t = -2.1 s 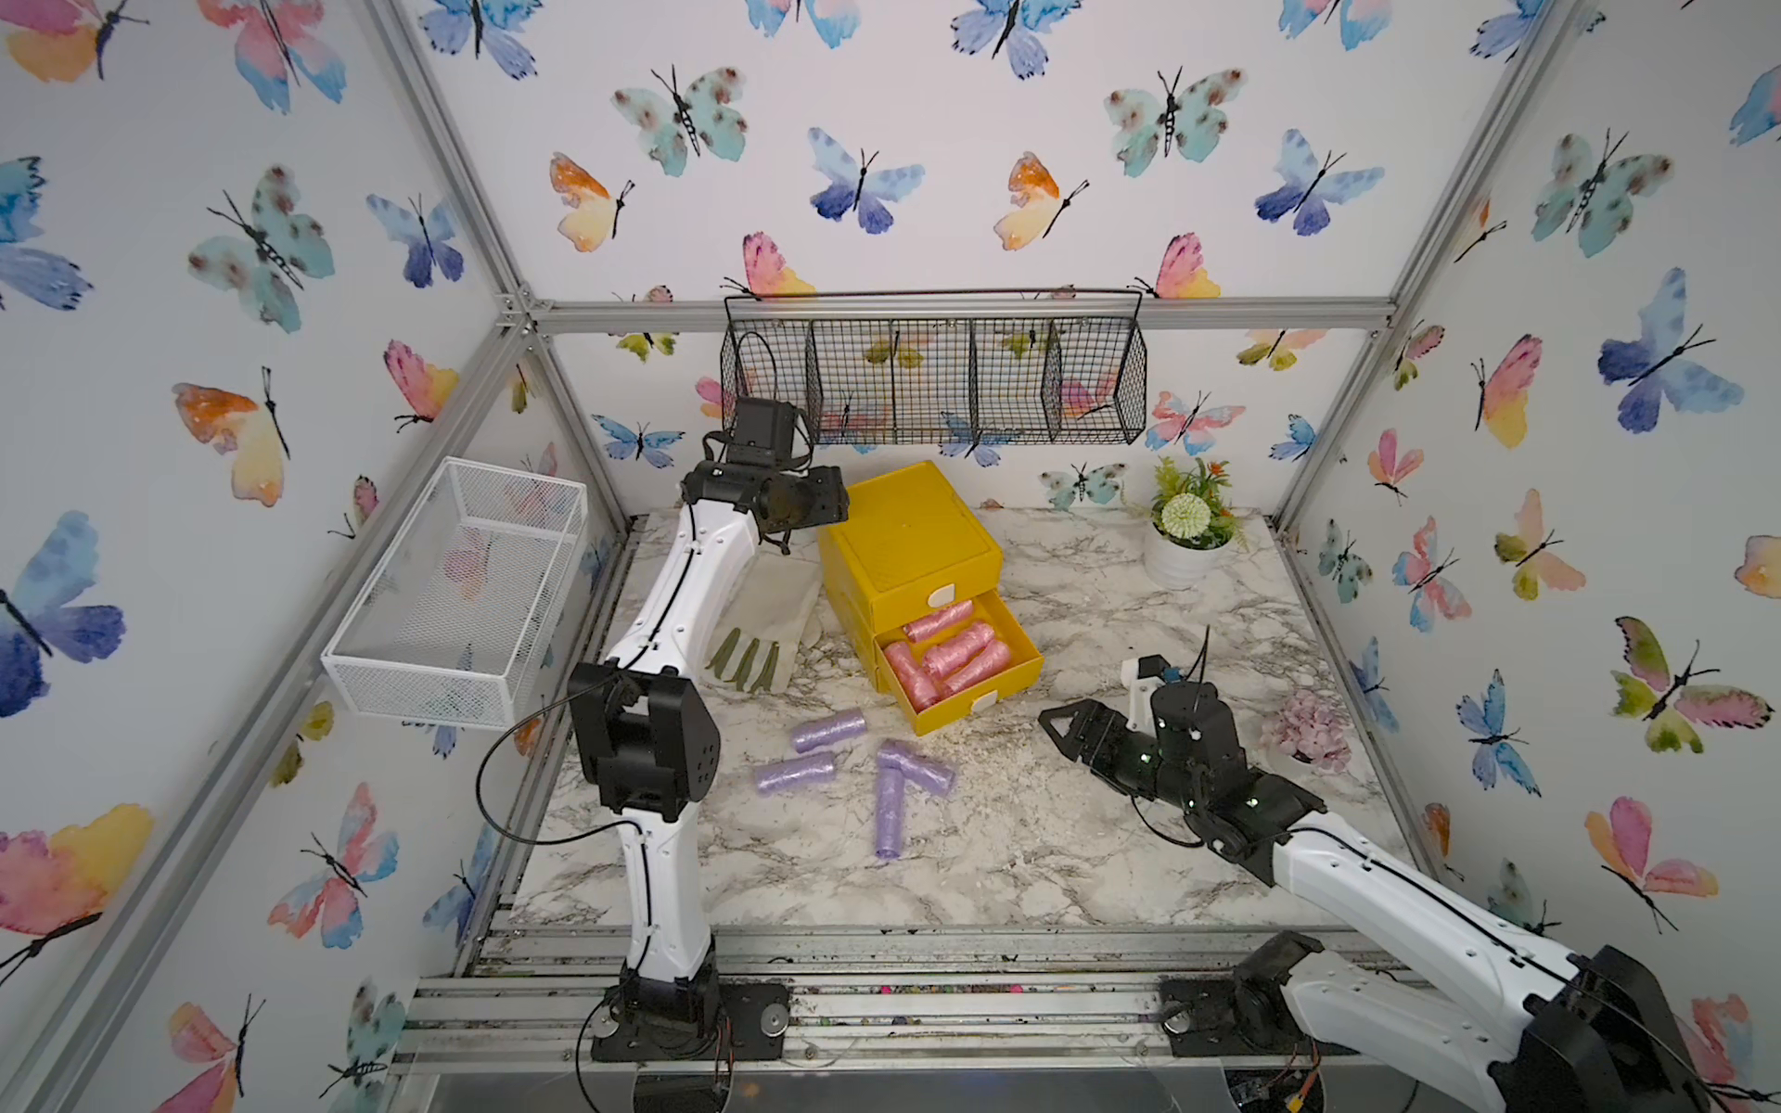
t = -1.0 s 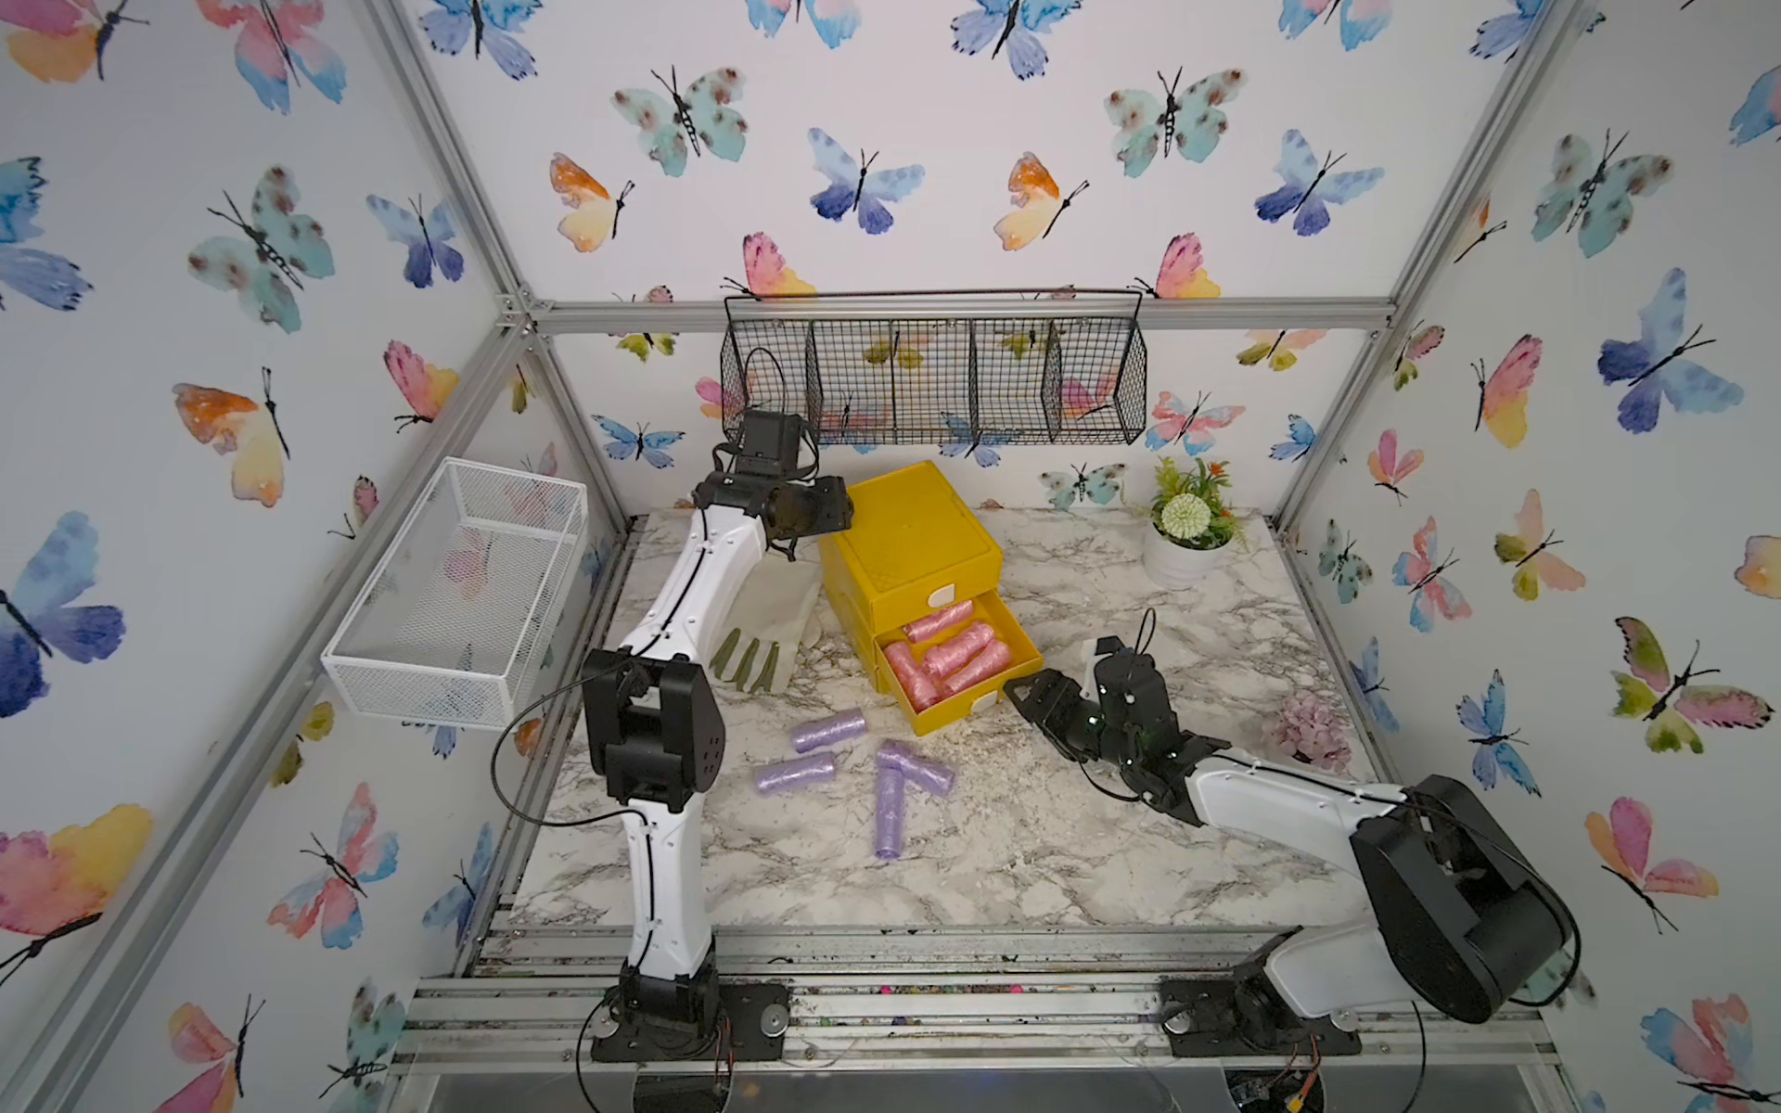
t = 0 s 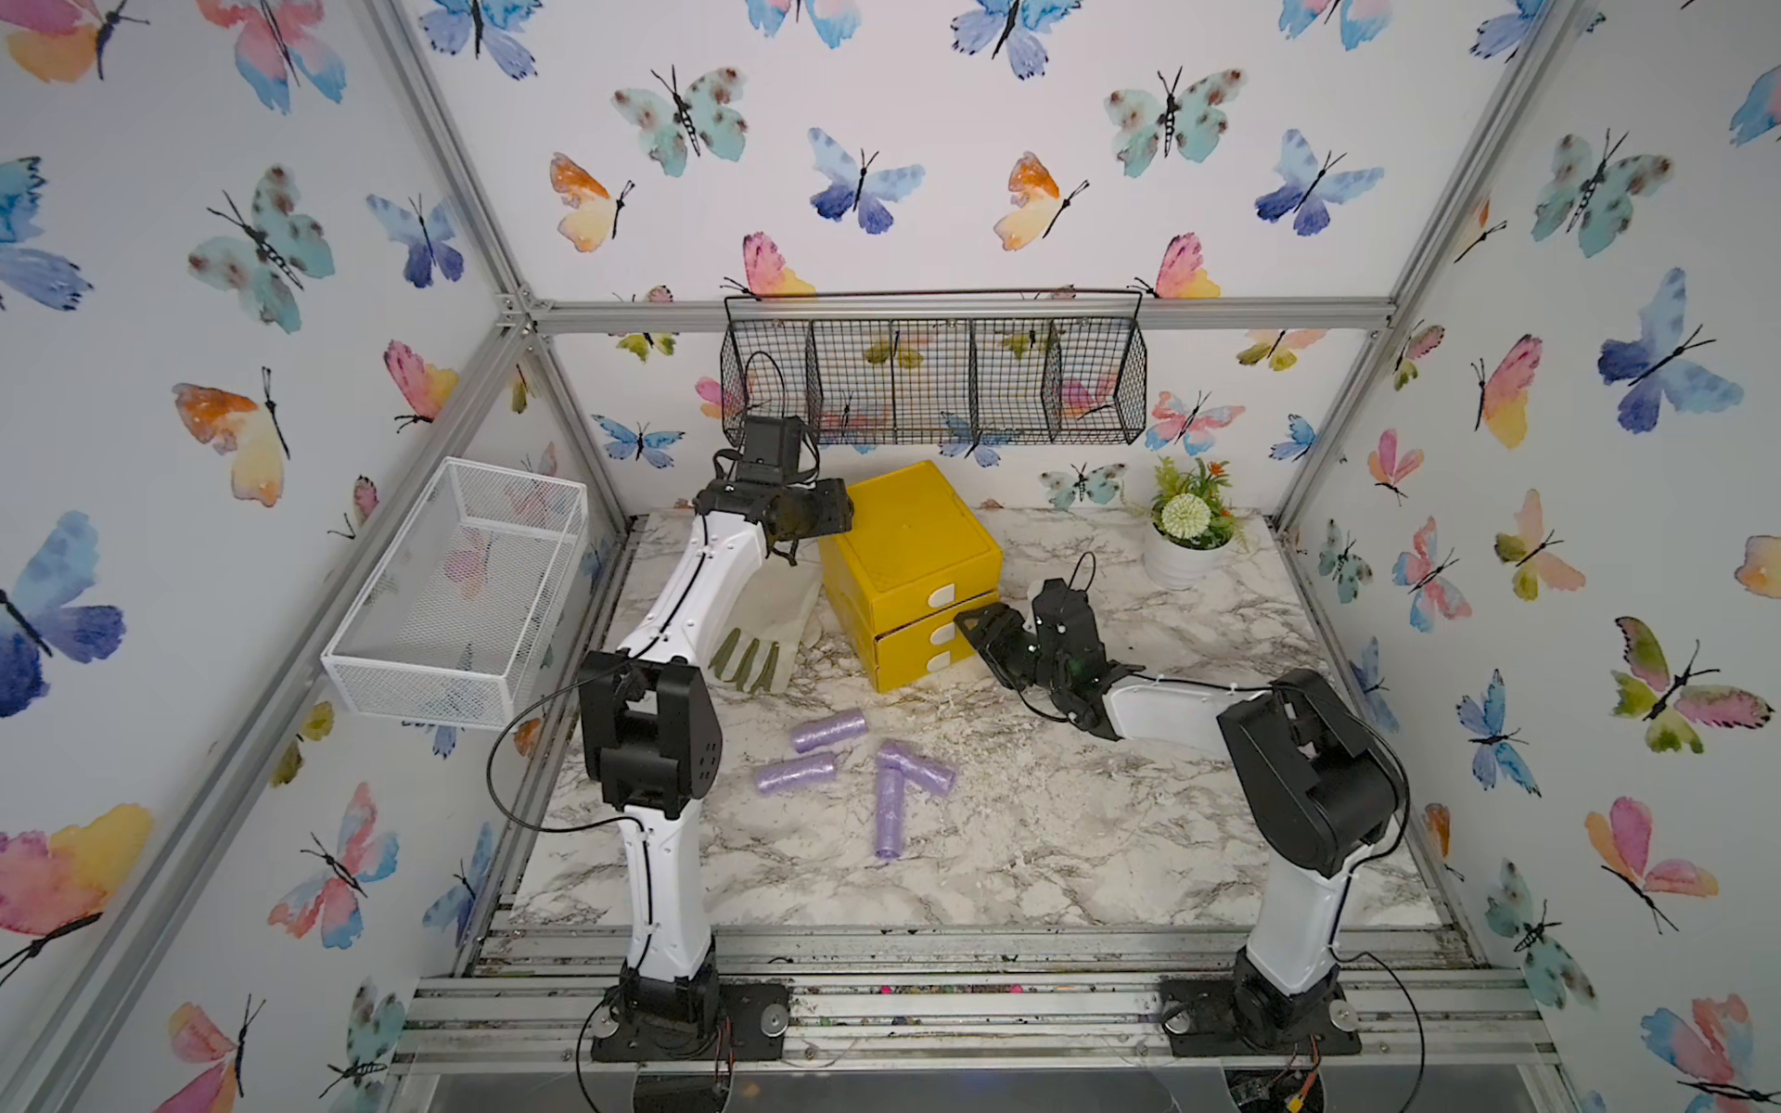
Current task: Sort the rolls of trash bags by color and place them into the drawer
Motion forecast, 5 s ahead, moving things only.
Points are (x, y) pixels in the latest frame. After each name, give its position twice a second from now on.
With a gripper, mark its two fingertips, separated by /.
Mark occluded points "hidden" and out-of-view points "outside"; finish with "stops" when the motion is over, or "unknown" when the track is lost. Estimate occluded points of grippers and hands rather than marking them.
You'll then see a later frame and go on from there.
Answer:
yellow bottom drawer: (910, 620) (910, 620) (910, 620) (910, 620) (910, 620) (912, 624) (927, 646) (957, 693) stops
left gripper: (849, 504)/(851, 529) (849, 504)/(852, 529) (852, 507)/(855, 532) (854, 509)/(857, 534) (854, 509)/(857, 534) (854, 509)/(857, 534) (854, 509)/(857, 534) (854, 509)/(857, 534) (860, 511)/(863, 538) (841, 510)/(845, 544) (804, 544)/(810, 585)
right gripper: (957, 618)/(968, 637) (956, 610)/(967, 629) (972, 601)/(985, 624) (958, 645)/(977, 683) (937, 644)/(953, 674) (937, 655)/(948, 668) (953, 681)/(961, 692) (988, 732)/(996, 746) (999, 713)/(1011, 733) (1035, 690)/(1051, 724) (1069, 702)/(1085, 743)

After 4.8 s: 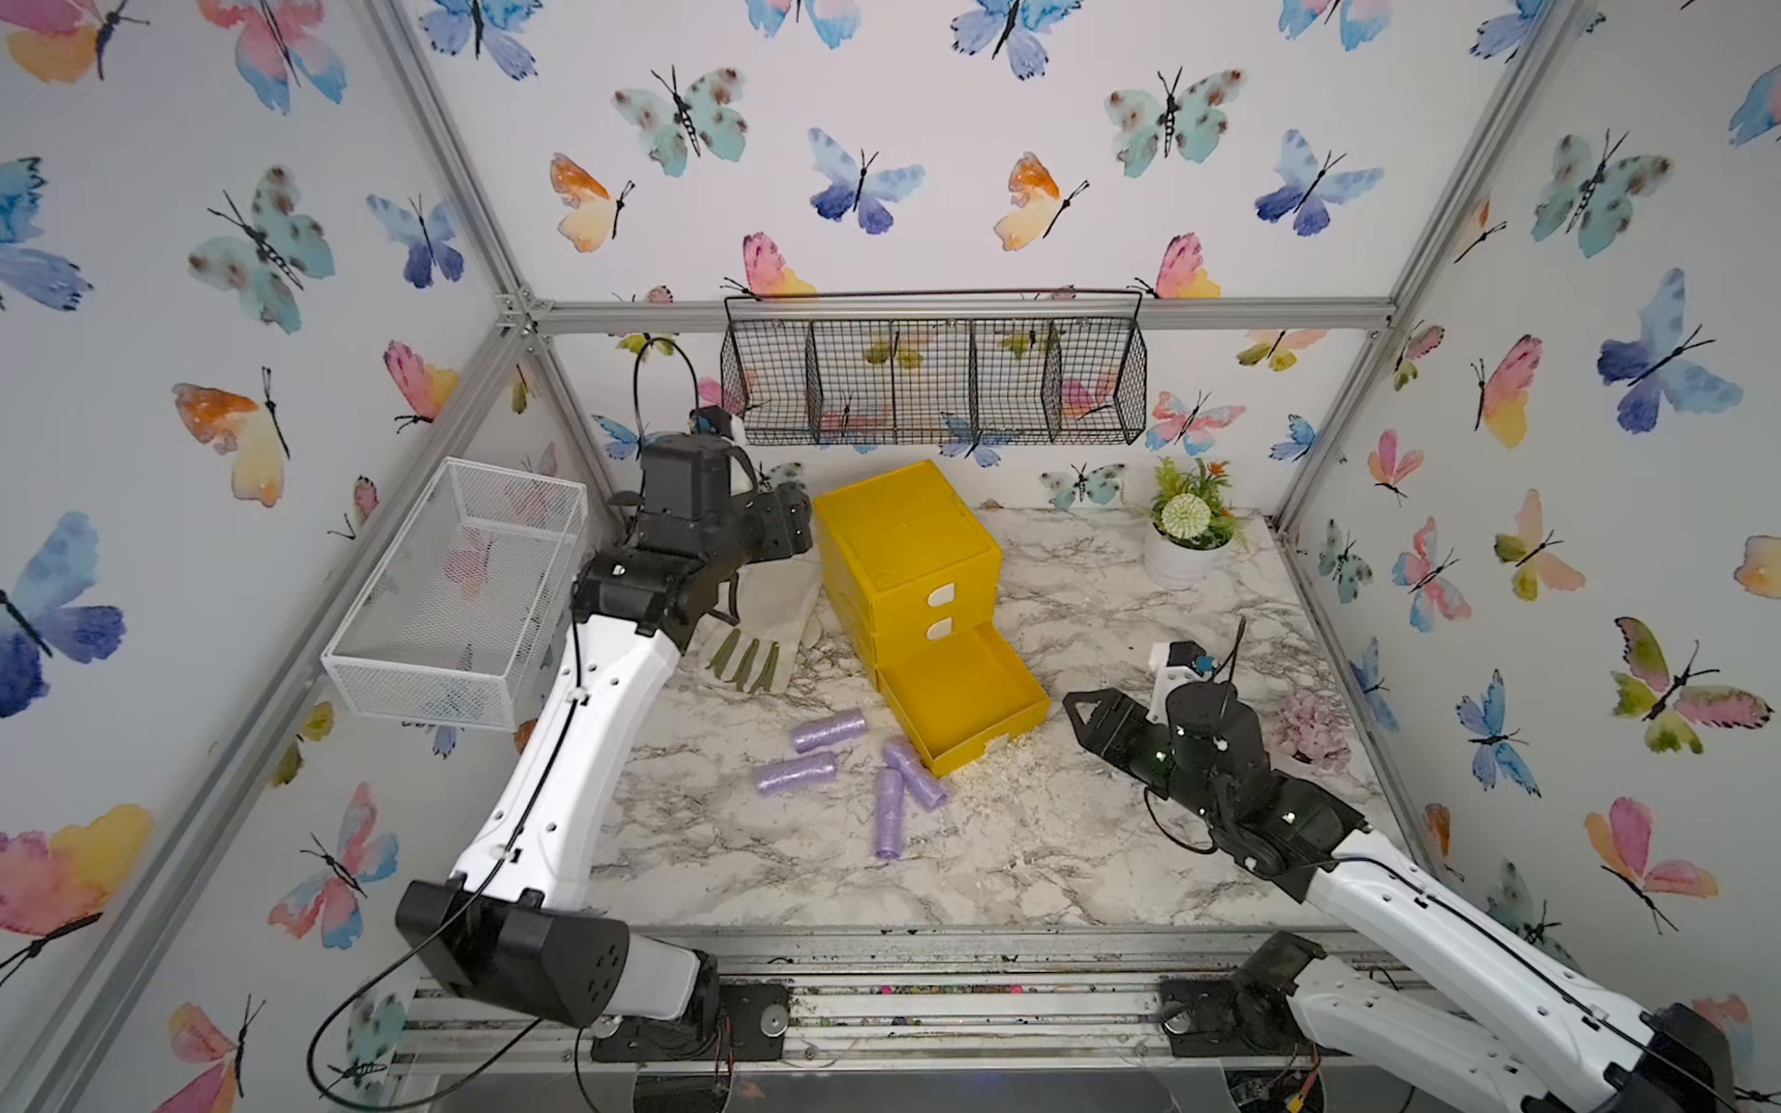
purple trash bag roll: (829, 732) (829, 732) (829, 732) (829, 732) (829, 732) (829, 733) (827, 737) (827, 737) (822, 728) hidden (938, 710)
left gripper: (804, 504)/(810, 545) (804, 605)/(811, 644) (804, 706)/(812, 743) (818, 706)/(821, 742) (837, 706)/(837, 742) (842, 715)/(845, 748) (831, 722)/(841, 756) (829, 726)/(840, 752) (824, 717)/(836, 742) (847, 696)/(863, 721) (920, 698)/(942, 723)
right gripper: (1063, 698)/(1080, 737) (1077, 709)/(1092, 751) (1091, 719)/(1105, 765) (1089, 727)/(1103, 775) (1086, 736)/(1100, 781) (1085, 738)/(1099, 783) (1085, 740)/(1099, 784) (1085, 740)/(1099, 785) (1085, 740)/(1099, 785) (1090, 739)/(1104, 785) (1102, 738)/(1116, 785)

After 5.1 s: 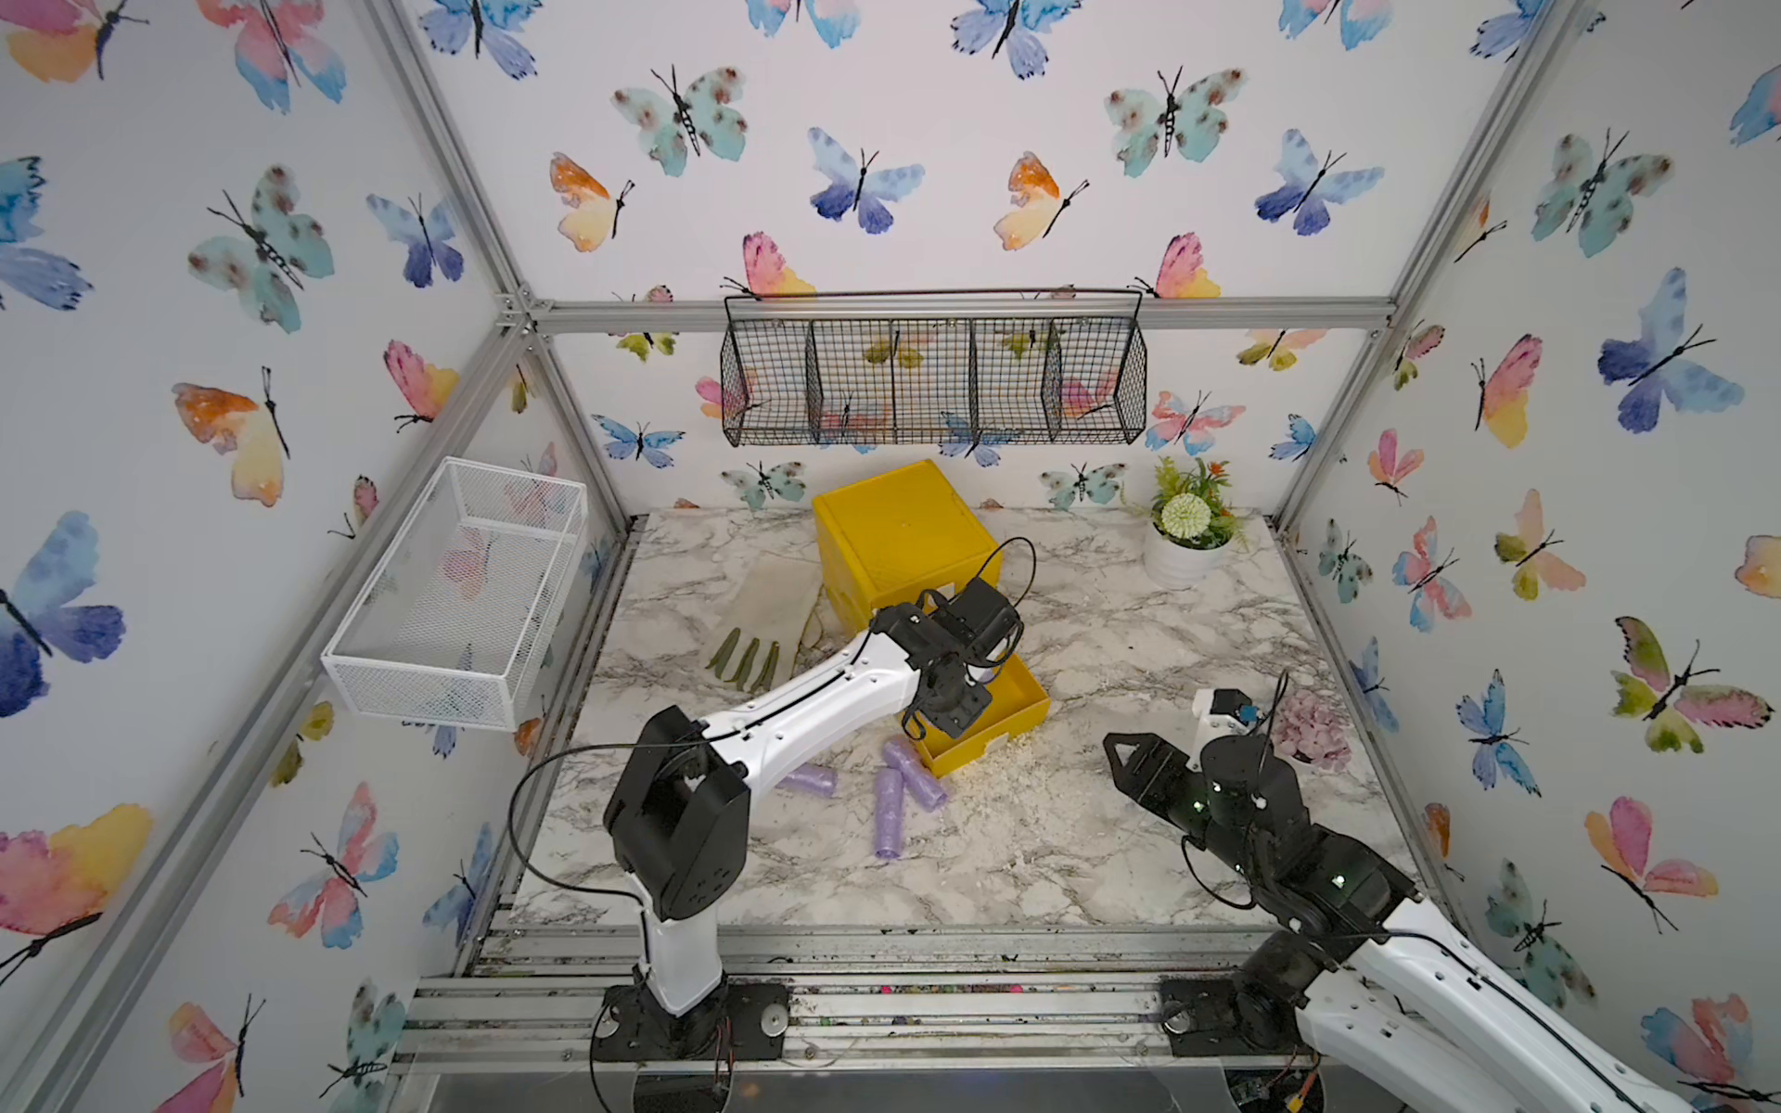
purple trash bag roll: (938, 710) (960, 696) hidden hidden hidden hidden (957, 654) stops
left gripper: (935, 698)/(957, 723) (958, 681)/(978, 706) (961, 669)/(981, 694) (958, 661)/(982, 690) (973, 647)/(999, 676) (963, 641)/(990, 669) (901, 650)/(924, 679) (799, 646)/(802, 691) (768, 662)/(771, 710) stops
right gripper: (1105, 737)/(1119, 785) (1102, 740)/(1116, 787) (1106, 740)/(1119, 787) (1108, 740)/(1121, 787) (1106, 742)/(1118, 789) (1100, 740)/(1112, 786) (1086, 732)/(1100, 776) (1032, 745)/(1050, 785) (949, 776)/(969, 811) (880, 795)/(906, 824) (868, 804)/(901, 819)

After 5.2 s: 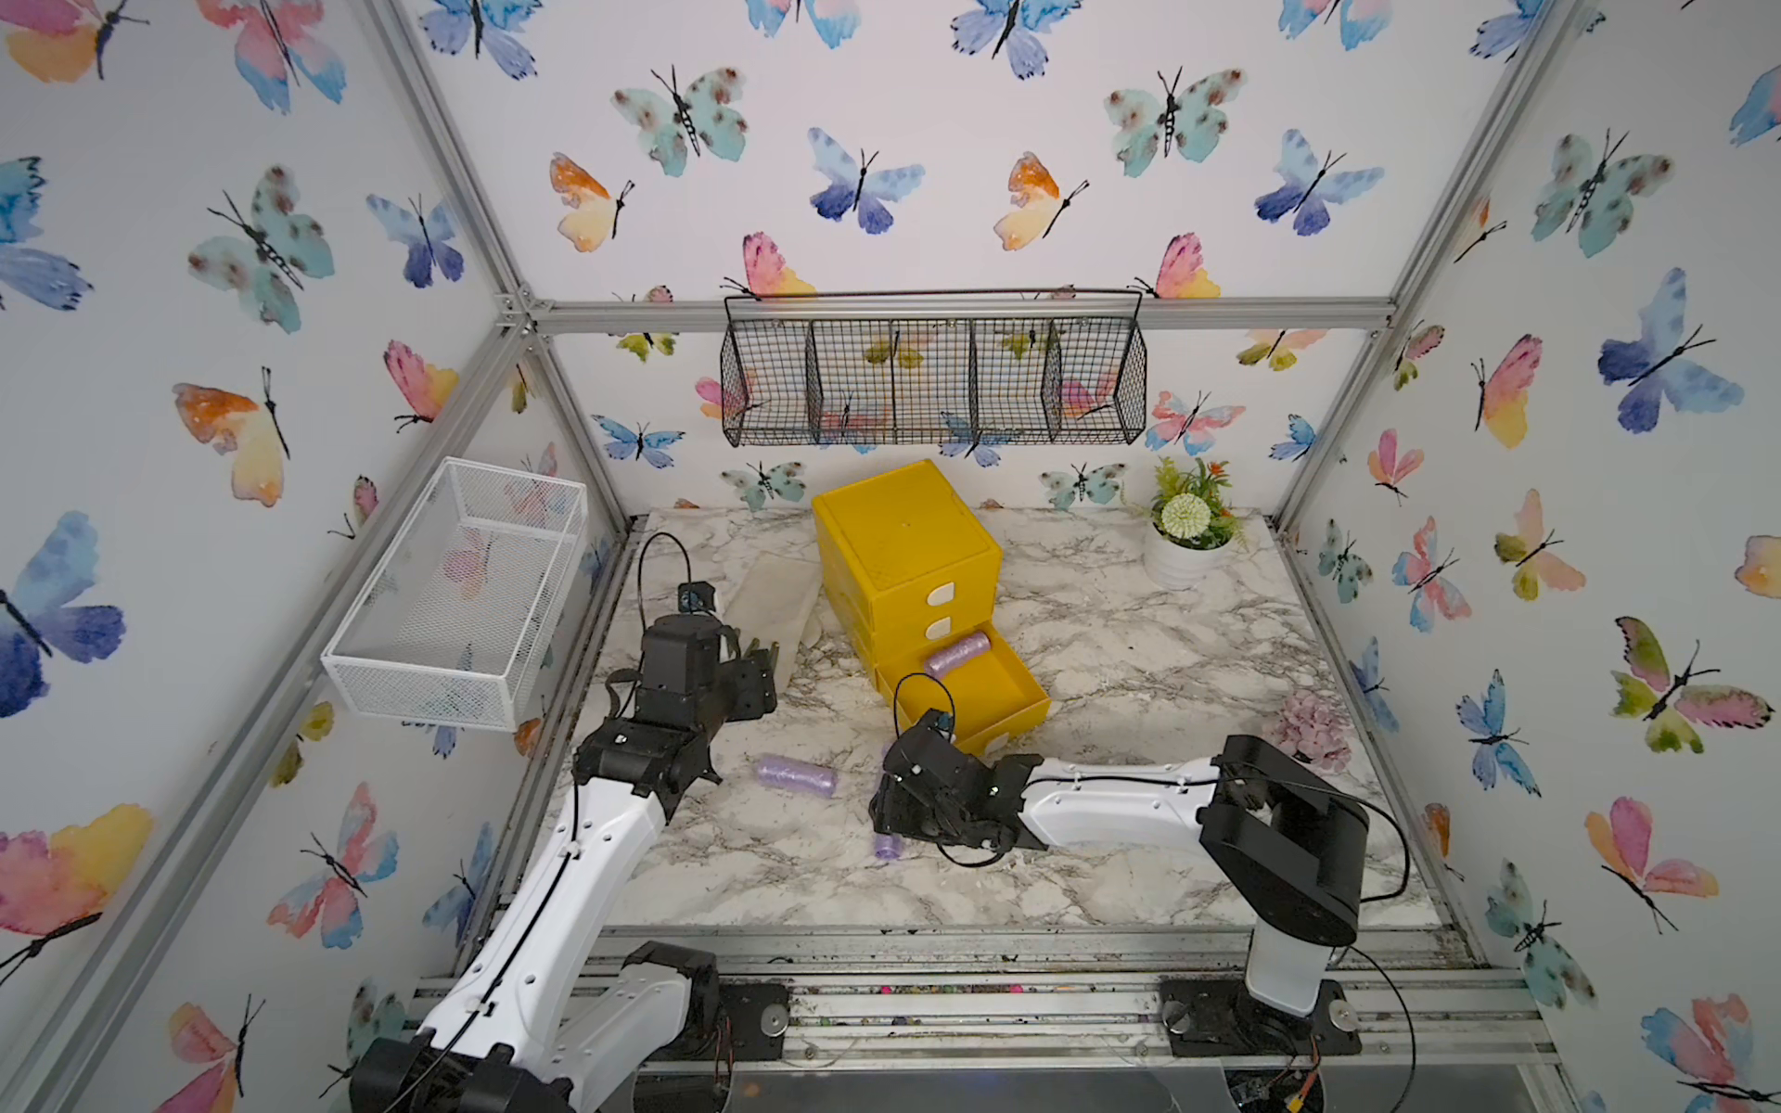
purple trash bag roll: (888, 812) (884, 812) (882, 812) (882, 812) (866, 758) (946, 660) (986, 672) (980, 686) (976, 681) stops
right gripper: (868, 810)/(902, 818) (867, 811)/(898, 818) (865, 812)/(896, 818) (868, 812)/(896, 818) (853, 758)/(883, 769) (935, 658)/(960, 674) (974, 667)/(997, 683) (969, 678)/(994, 695) (964, 673)/(989, 689) (959, 666)/(986, 684) (960, 648)/(989, 673)

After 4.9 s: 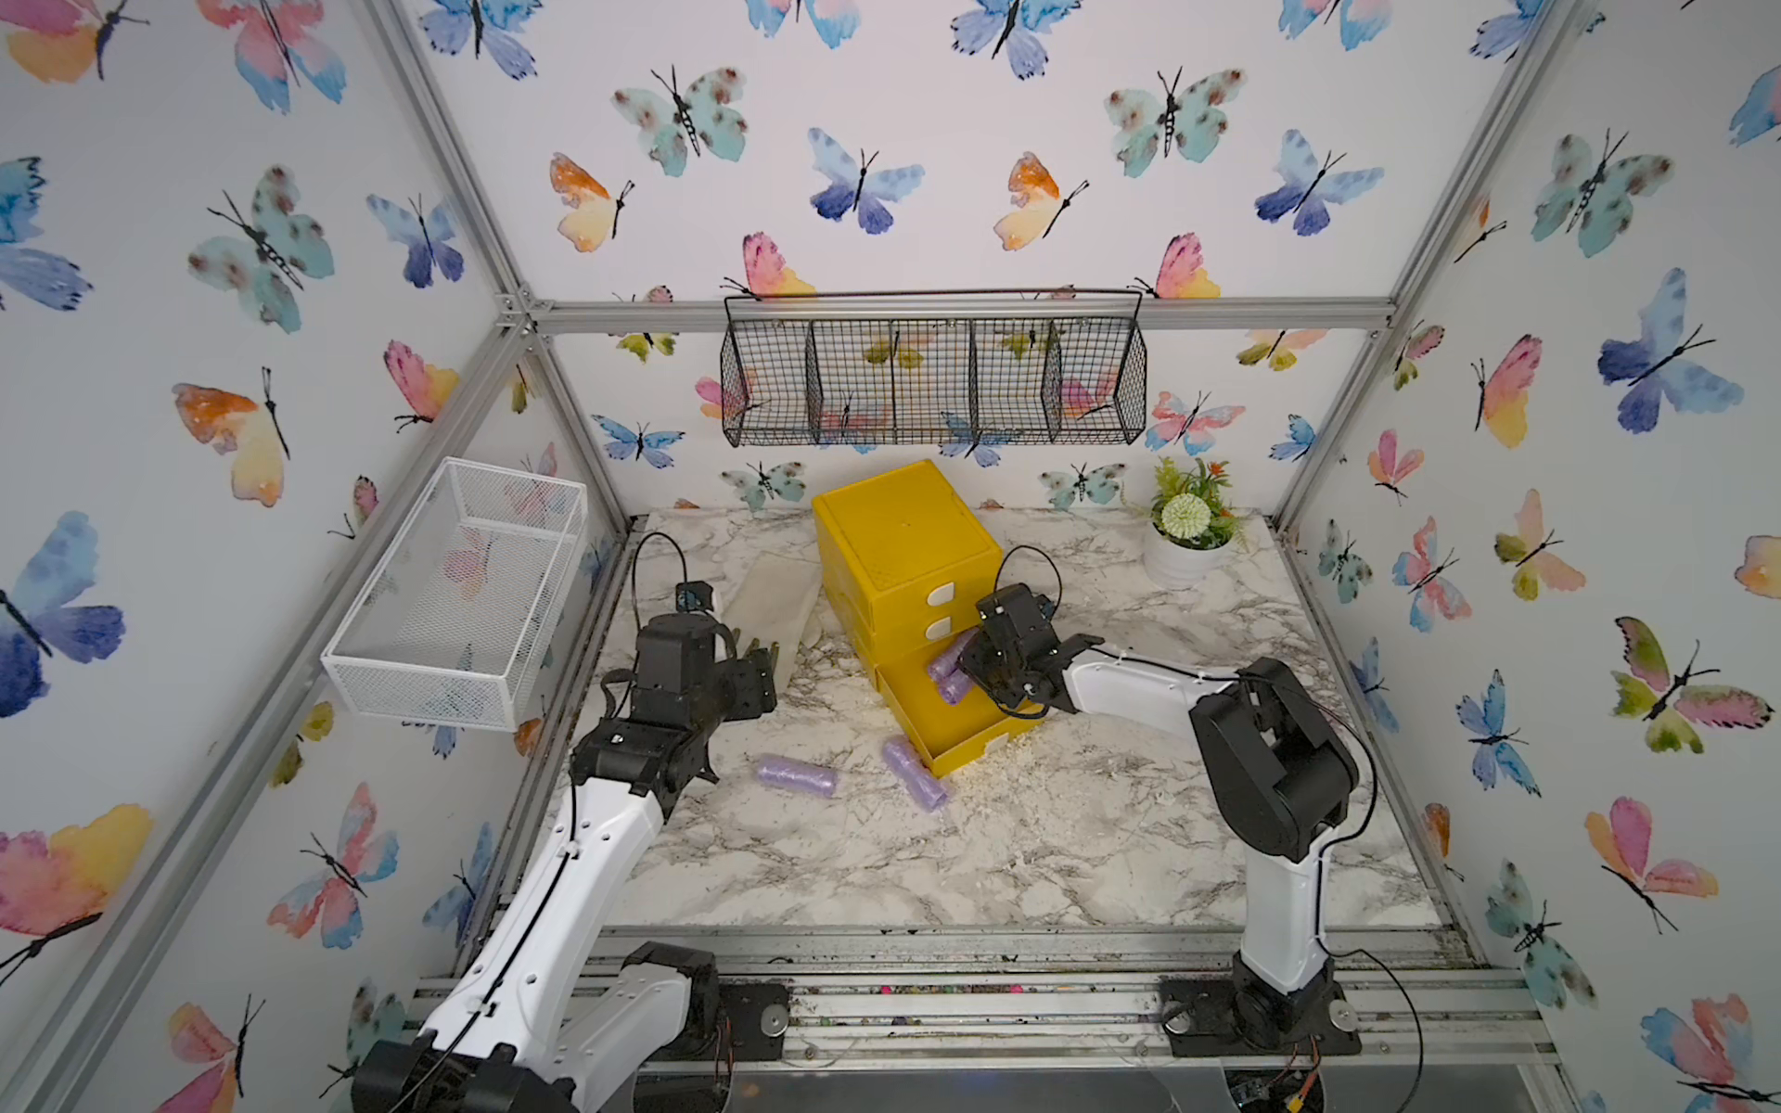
purple trash bag roll: (913, 774) (913, 774) (913, 774) (913, 774) (913, 774) (913, 774) (913, 774) (913, 774) (911, 748) (908, 701) (909, 659)
left gripper: (765, 662)/(768, 710) (765, 662)/(768, 710) (775, 665)/(778, 712) (854, 713)/(852, 761) (878, 730)/(869, 777) (893, 741)/(876, 787) (908, 751)/(883, 795) (911, 753)/(891, 785) (912, 731)/(894, 759) (911, 687)/(895, 716) (914, 648)/(902, 677)
right gripper: (957, 662)/(988, 684) (968, 609)/(991, 643) (1042, 636)/(1052, 680) (1076, 664)/(1082, 711) (1083, 669)/(1088, 716) (1087, 670)/(1091, 717) (1092, 671)/(1094, 718) (1104, 673)/(1104, 720) (1109, 675)/(1109, 722) stops

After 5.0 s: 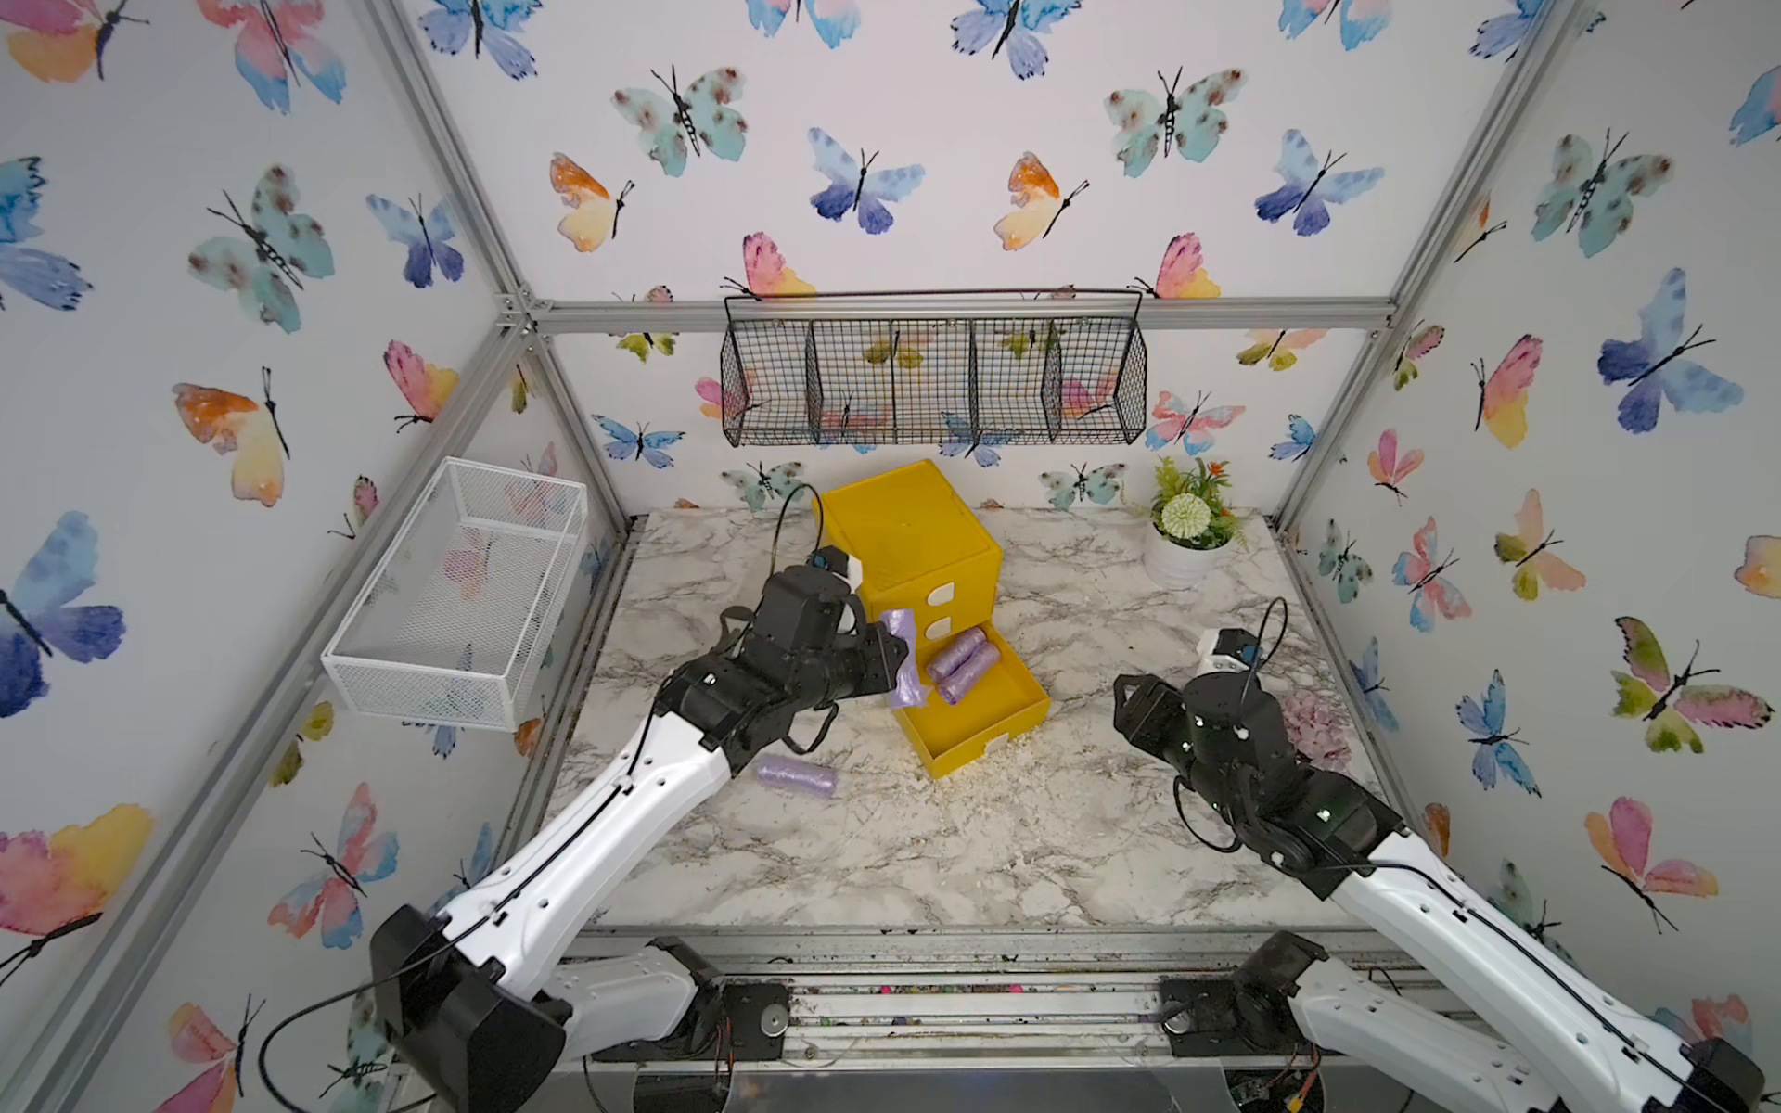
purple trash bag roll: (904, 657) (974, 687) (977, 682) (983, 691) (985, 696) (984, 696) (983, 696) (982, 696) hidden (982, 696) (982, 696)
left gripper: (910, 646)/(896, 676) (963, 676)/(988, 696) (969, 674)/(994, 693) (976, 681)/(1000, 701) (978, 683)/(1004, 705) (970, 673)/(1001, 698) (955, 655)/(988, 680) (826, 652)/(852, 689) (717, 612)/(739, 676) (695, 623)/(723, 692) (703, 629)/(731, 698)
right gripper: (1116, 679)/(1116, 726) (1144, 671)/(1144, 726) (1146, 673)/(1146, 728) (1149, 678)/(1149, 734) (1148, 682)/(1148, 737) (1146, 682)/(1146, 738) (1144, 684)/(1144, 740) (1047, 690)/(1062, 743) (842, 711)/(875, 756) (782, 740)/(812, 778) (777, 762)/(806, 799)

